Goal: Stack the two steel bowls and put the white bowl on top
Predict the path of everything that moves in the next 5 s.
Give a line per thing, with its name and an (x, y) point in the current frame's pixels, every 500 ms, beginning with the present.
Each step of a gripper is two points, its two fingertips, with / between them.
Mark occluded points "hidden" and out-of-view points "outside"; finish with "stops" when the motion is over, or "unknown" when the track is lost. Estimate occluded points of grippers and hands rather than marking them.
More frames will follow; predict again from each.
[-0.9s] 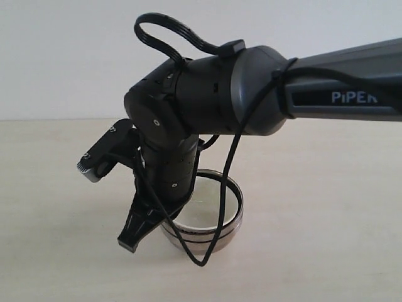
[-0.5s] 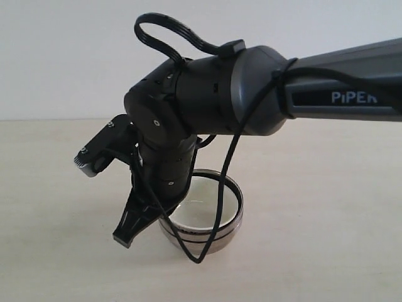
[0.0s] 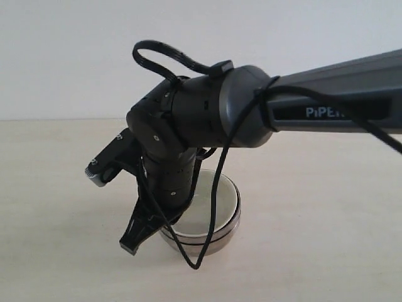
robot's right gripper: (164, 221)/(164, 221) (161, 188)/(161, 188) (208, 153)/(208, 153) (217, 168)/(217, 168) (219, 183)/(219, 183) (216, 168)/(216, 168) (217, 159)/(217, 159) (278, 151)/(278, 151) outside outside outside

